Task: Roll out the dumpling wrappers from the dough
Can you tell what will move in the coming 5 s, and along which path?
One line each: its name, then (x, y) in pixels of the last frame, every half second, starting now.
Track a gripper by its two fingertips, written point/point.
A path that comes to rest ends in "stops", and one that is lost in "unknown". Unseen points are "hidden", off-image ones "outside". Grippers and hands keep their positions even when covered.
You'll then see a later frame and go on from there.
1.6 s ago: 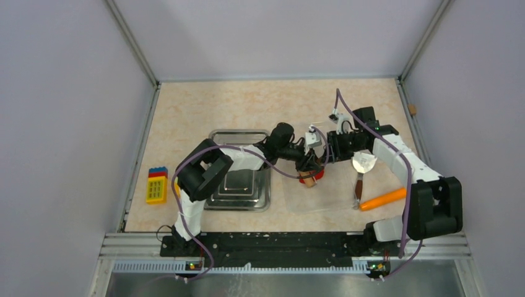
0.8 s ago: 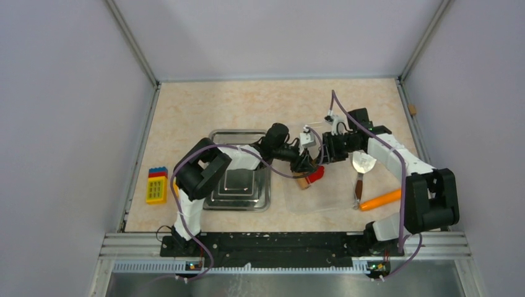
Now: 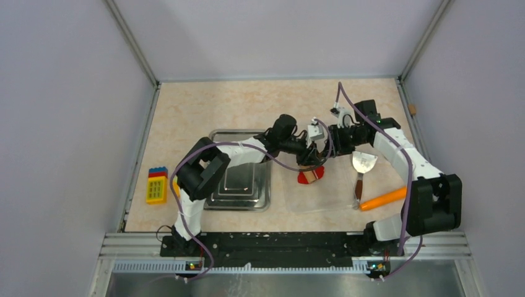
wooden dough roller: (313, 168) (310, 170) (310, 169) (313, 167) (317, 166) (320, 165) (325, 163) (329, 160) (317, 163) (312, 164) (309, 165)
robot's left gripper: (321, 159)/(322, 163) (320, 163)/(321, 167) (317, 163)/(318, 167) (323, 157)/(324, 161) (326, 157)/(327, 161) (331, 157)/(331, 161) (337, 154)/(338, 158) (339, 149)/(340, 153) (321, 153)/(322, 157) (318, 156)/(319, 159) (314, 156)/(315, 160)
robot's right gripper: (323, 156)/(328, 155) (322, 159)/(327, 159) (320, 159)/(325, 159) (324, 153)/(330, 153) (327, 153)/(332, 153) (331, 152)/(336, 152) (336, 149)/(342, 149) (337, 144)/(342, 143) (321, 149)/(326, 147) (318, 151)/(322, 149) (313, 152)/(318, 149)

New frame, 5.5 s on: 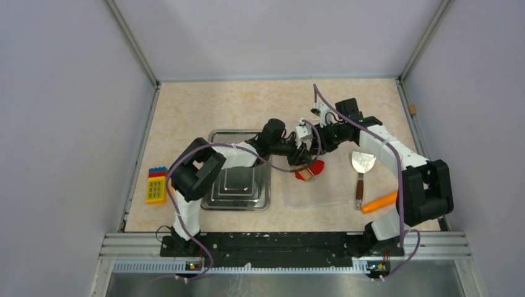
wooden dough roller: (307, 166) (301, 171) (297, 175) (300, 169) (302, 171) (309, 168) (314, 166) (320, 163) (326, 158) (323, 149) (312, 150)
red dough: (310, 170) (305, 173) (301, 177) (304, 173) (307, 174) stops
clear plastic mat: (316, 162) (311, 166) (308, 170) (310, 166) stops
robot's left gripper: (311, 158)/(313, 162) (306, 163)/(307, 167) (301, 167)/(303, 171) (304, 162)/(305, 166) (310, 164)/(311, 168) (313, 160)/(314, 164) (319, 157)/(320, 161) (325, 156)/(326, 159) (331, 150)/(333, 155) (305, 145)/(306, 157) (311, 146)/(310, 158)
robot's right gripper: (310, 153)/(314, 151) (304, 158)/(309, 156) (300, 162)/(304, 160) (303, 157)/(308, 155) (310, 159)/(315, 157) (313, 155)/(318, 153) (318, 152)/(323, 151) (324, 150)/(329, 149) (331, 146)/(337, 145) (328, 145)/(331, 140) (317, 158)/(317, 150)

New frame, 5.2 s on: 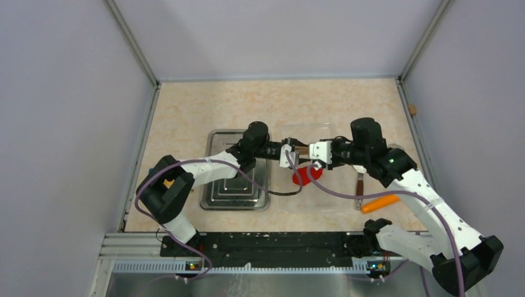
wooden dough roller: (306, 151) (305, 157) (307, 170) (308, 171) (306, 173) (303, 176) (303, 175) (305, 171) (306, 163) (306, 150) (309, 134)
red dough: (308, 175) (308, 175) (308, 176) (308, 176) (306, 175) (305, 175) (306, 175) (308, 174) (308, 169) (309, 158) (312, 143)
clear plastic mat: (313, 167) (313, 168) (313, 168) (313, 168) (312, 168) (312, 167) (312, 168) (314, 167) (315, 162) (316, 152) (320, 138)
robot's left gripper: (312, 148)/(311, 160) (319, 153)/(318, 158) (314, 167)/(315, 172) (313, 168)/(313, 173) (316, 169)/(317, 174) (312, 170)/(313, 174) (309, 171)/(311, 175) (309, 166)/(310, 171) (309, 159)/(310, 163) (307, 148)/(308, 152) (307, 133)/(307, 134)
robot's right gripper: (316, 154)/(316, 145) (317, 157)/(317, 149) (320, 170)/(318, 163) (318, 169)/(317, 162) (312, 173)/(310, 165) (309, 174)/(307, 166) (308, 174)/(306, 166) (306, 170)/(305, 162) (305, 162)/(305, 155) (304, 148)/(305, 140) (305, 132)/(308, 125)

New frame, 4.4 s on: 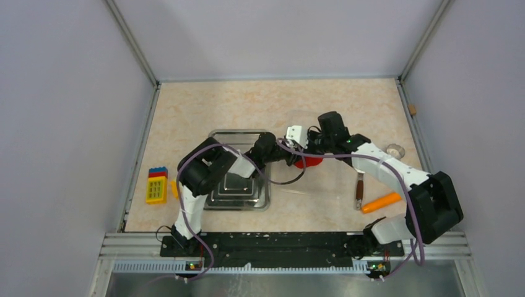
wooden dough roller: (306, 152) (309, 135) (311, 126) (317, 127) (329, 128) (331, 132) (332, 135) (333, 138) (330, 140) (322, 145) (312, 154)
red dough: (308, 160) (312, 144) (313, 135) (313, 135) (314, 135) (314, 135) (315, 136) (316, 137) (310, 149) (304, 165) (304, 177)
clear plastic mat: (316, 153) (320, 139) (322, 131) (322, 130) (322, 130) (322, 130) (322, 131) (322, 131) (317, 144) (313, 160) (313, 171)
robot's left gripper: (307, 149)/(309, 153) (306, 134)/(308, 136) (296, 130)/(297, 130) (279, 126)/(283, 128) (283, 127)/(286, 128) (283, 137)/(284, 137) (283, 146)/(286, 146) (288, 138)/(292, 139) (287, 148)/(287, 148) (277, 180)/(279, 180) (279, 156)/(285, 167)
robot's right gripper: (304, 150)/(305, 142) (305, 133)/(308, 127) (304, 121)/(307, 115) (314, 120)/(318, 113) (329, 120)/(334, 113) (329, 125)/(334, 119) (330, 129)/(335, 123) (330, 131)/(336, 125) (330, 131)/(335, 125) (320, 137)/(324, 131) (312, 149)/(314, 141)

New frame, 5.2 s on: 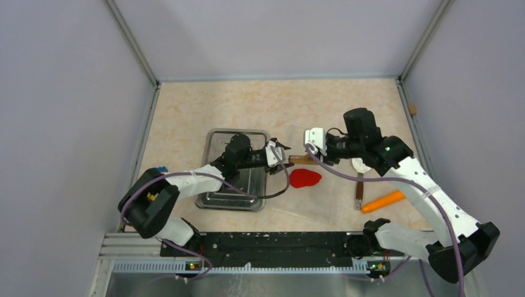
wooden dough roller: (305, 158) (300, 158) (299, 159) (301, 161) (303, 164) (304, 168) (305, 168) (305, 165) (307, 155) (310, 145) (312, 148)
red dough: (304, 178) (304, 178) (304, 178) (304, 178) (304, 178) (304, 178) (305, 177) (306, 174) (308, 165) (310, 158) (310, 158)
clear plastic mat: (313, 172) (313, 172) (313, 172) (313, 172) (313, 172) (313, 172) (313, 171) (314, 169) (316, 161) (319, 153) (319, 153)
robot's left gripper: (291, 150)/(294, 164) (306, 151)/(306, 158) (307, 154)/(307, 159) (306, 155)/(306, 160) (312, 159)/(312, 163) (308, 165)/(309, 169) (306, 164)/(307, 169) (306, 159)/(307, 164) (306, 150)/(308, 154) (308, 138)/(310, 141) (310, 144)/(310, 145)
robot's right gripper: (309, 157)/(309, 148) (301, 157)/(301, 149) (303, 158)/(304, 149) (305, 158)/(305, 150) (307, 163)/(307, 155) (306, 168)/(306, 160) (303, 166)/(303, 158) (300, 161)/(300, 153) (299, 148)/(301, 141) (301, 134)/(303, 127) (305, 139)/(307, 132)

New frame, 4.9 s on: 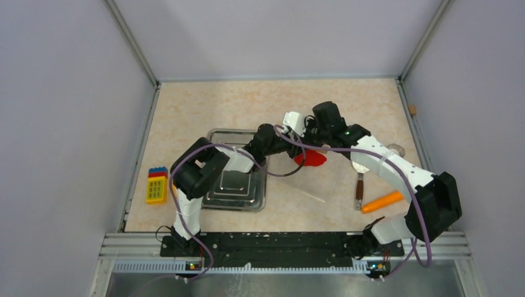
wooden dough roller: (313, 148) (310, 151) (310, 145) (313, 145) (311, 150) (311, 155) (309, 164) (310, 167) (310, 172) (311, 179) (313, 184)
red dough: (310, 158) (310, 158) (310, 158) (310, 158) (310, 158) (310, 162) (309, 171) stops
clear plastic mat: (319, 153) (319, 153) (319, 153) (319, 153) (319, 154) (319, 158) (318, 166) stops
robot's left gripper: (310, 142)/(312, 144) (307, 150)/(307, 150) (293, 145)/(298, 150) (276, 156)/(279, 159) (275, 155)/(280, 158) (274, 153)/(280, 155) (275, 153)/(281, 154) (287, 148)/(292, 149) (292, 146)/(292, 146) stops
robot's right gripper: (305, 138)/(308, 131) (305, 149)/(307, 141) (308, 137)/(310, 130) (312, 139)/(314, 132) (306, 144)/(307, 136) (305, 157)/(305, 150) (306, 167)/(306, 159) (308, 170)/(308, 163) (306, 174)/(306, 166) (306, 191)/(305, 183) (309, 185)/(310, 178)

